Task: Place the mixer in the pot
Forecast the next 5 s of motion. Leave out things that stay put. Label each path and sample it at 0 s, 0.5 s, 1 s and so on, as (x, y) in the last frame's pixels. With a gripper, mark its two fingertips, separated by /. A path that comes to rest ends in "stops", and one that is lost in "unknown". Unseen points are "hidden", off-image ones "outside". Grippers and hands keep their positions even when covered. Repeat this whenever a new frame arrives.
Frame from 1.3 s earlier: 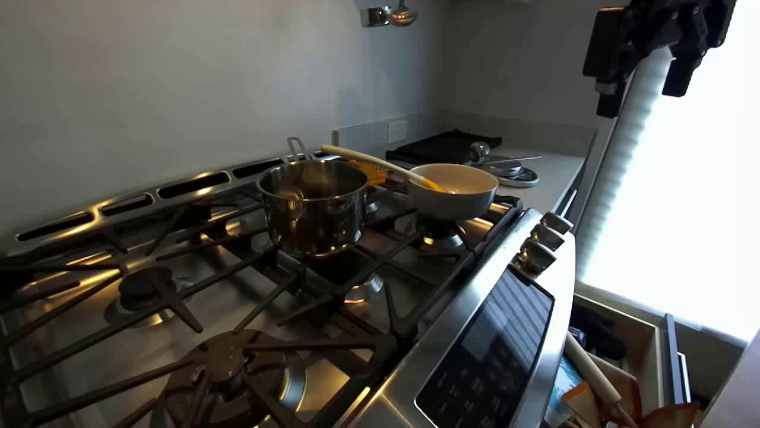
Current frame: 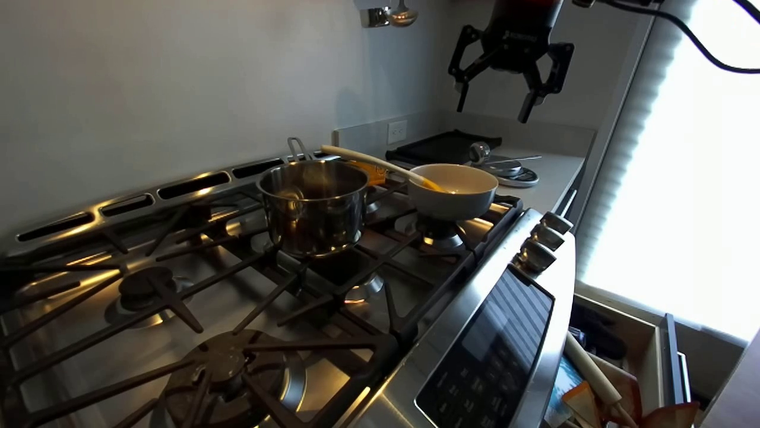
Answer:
gripper: (520, 121)/(462, 111) (530, 138)/(472, 132) (541, 164)/(484, 160) (514, 142)/(465, 137) (456, 137)/(413, 127) (464, 142)/(424, 138) (433, 152)/(400, 154) (421, 150)/(389, 151) (391, 154)/(357, 155) (395, 164)/(366, 165) (383, 172)/(369, 173)

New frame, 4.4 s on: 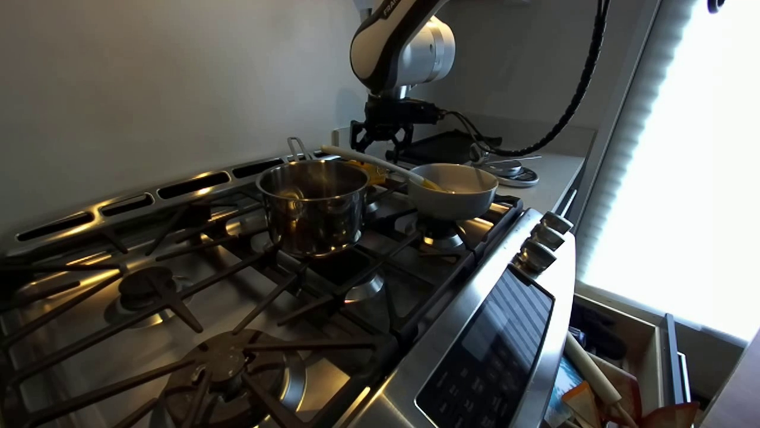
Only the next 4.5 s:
small wire whisk mixer: hidden hidden hidden hidden (298, 110) (294, 93) (281, 110) (293, 129) (286, 144) (289, 163)
gripper: (394, 161)/(364, 163) (386, 171)/(368, 172) (373, 168)/(372, 168) (339, 137)/(338, 137) (303, 117)/(301, 117) (297, 97)/(296, 97) (292, 121)/(291, 121) (295, 136)/(293, 136) (287, 156)/(285, 156) (308, 175)/(304, 176)

